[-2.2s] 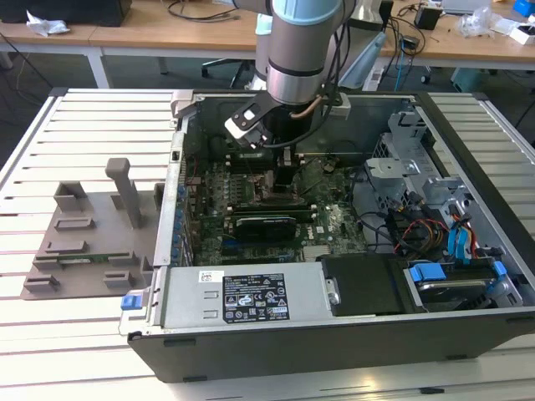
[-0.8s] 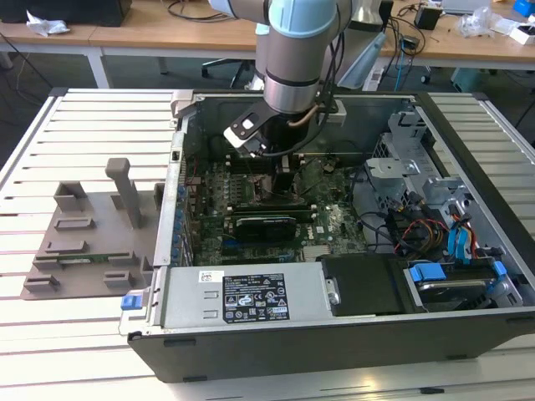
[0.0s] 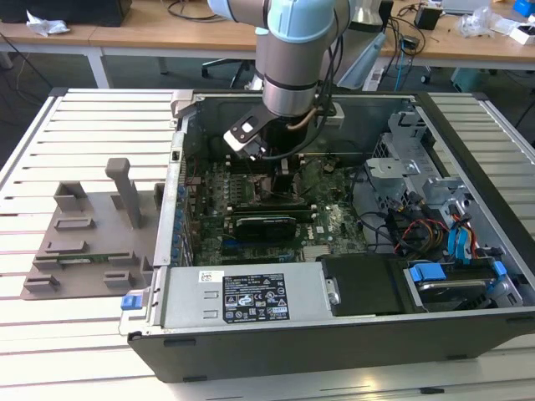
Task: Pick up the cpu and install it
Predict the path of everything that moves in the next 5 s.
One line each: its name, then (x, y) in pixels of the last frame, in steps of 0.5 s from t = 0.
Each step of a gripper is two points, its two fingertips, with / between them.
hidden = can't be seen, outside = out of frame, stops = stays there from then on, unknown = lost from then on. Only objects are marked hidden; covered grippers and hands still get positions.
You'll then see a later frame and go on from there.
gripper: (275, 201)/(272, 184) (275, 202)/(272, 184) (275, 202)/(272, 184) (275, 203)/(272, 183) (275, 201)/(272, 181) (276, 196)/(273, 178) (275, 186)/(274, 179) (275, 179)/(275, 178) (275, 175)/(275, 174) (276, 170)/(275, 170) (276, 168)/(276, 168)

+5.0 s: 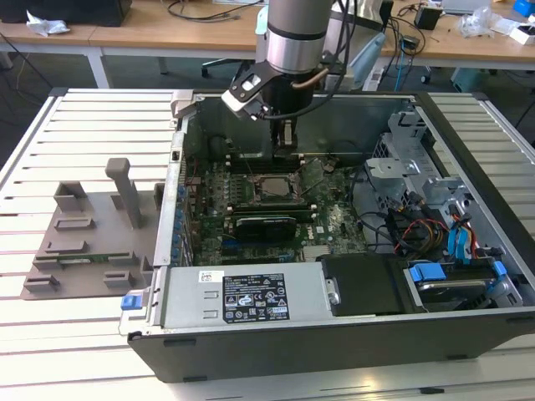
gripper: (276, 168)/(276, 168) (276, 163)/(276, 163) (277, 159)/(277, 159) (277, 159)/(277, 159) (277, 159)/(277, 159) (278, 159)/(278, 159) (281, 159)/(281, 159) (293, 159)/(293, 159) (301, 159)/(301, 159) (315, 159)/(315, 159) (329, 165)/(329, 164)

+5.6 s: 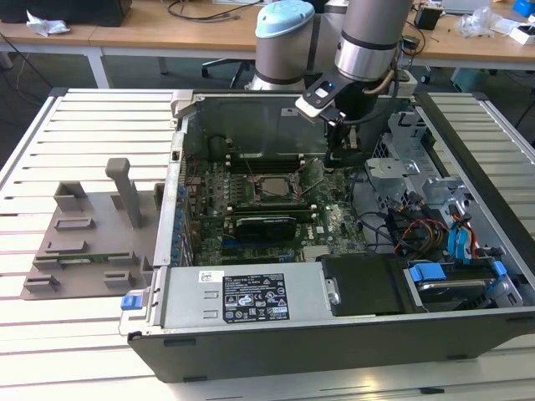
metal CPU socket retention frame: (310, 177) (309, 176) (305, 175) (300, 174) (299, 174) (298, 174) (296, 174) (293, 174) (289, 175) (285, 178) (281, 181)
gripper: (330, 170)/(330, 169) (326, 170)/(326, 170) (320, 171)/(319, 170) (316, 171)/(316, 170) (315, 171)/(315, 170) (311, 171)/(311, 171) (308, 171)/(308, 171) (304, 171)/(304, 171) (301, 171)/(301, 171) (293, 174)/(293, 174) (279, 180)/(279, 180)

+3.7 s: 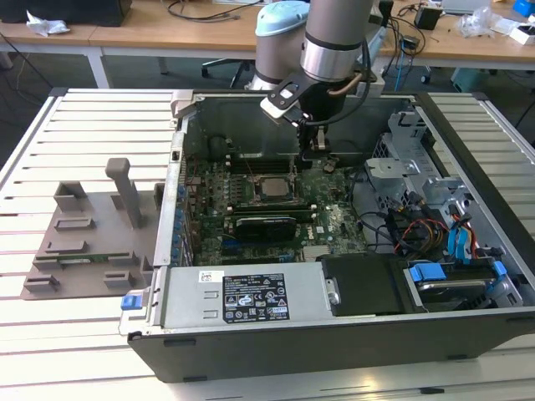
metal CPU socket retention frame: (292, 174) (288, 176) (284, 179) (280, 182) (277, 184) stops
gripper: (303, 171)/(303, 171) (298, 172)/(298, 172) (287, 176)/(286, 176) (276, 182)/(276, 181) (269, 186)/(269, 185) (264, 188)/(264, 188) (262, 189)/(262, 188) (261, 189)/(261, 189) (264, 189)/(263, 189) (269, 186)/(269, 186) (270, 180)/(270, 180)

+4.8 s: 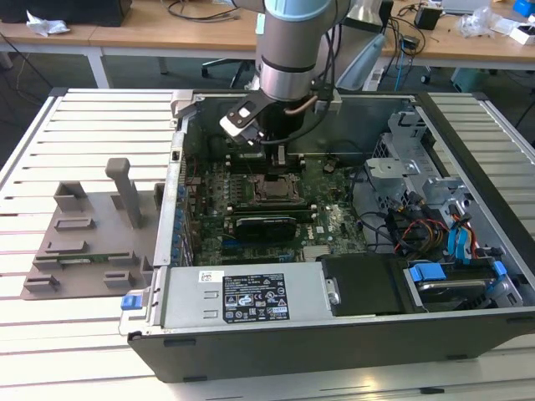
gripper: (270, 182)/(270, 182) (271, 175)/(271, 175) (272, 163)/(271, 162) (273, 151)/(272, 151) (273, 144)/(273, 144) stops

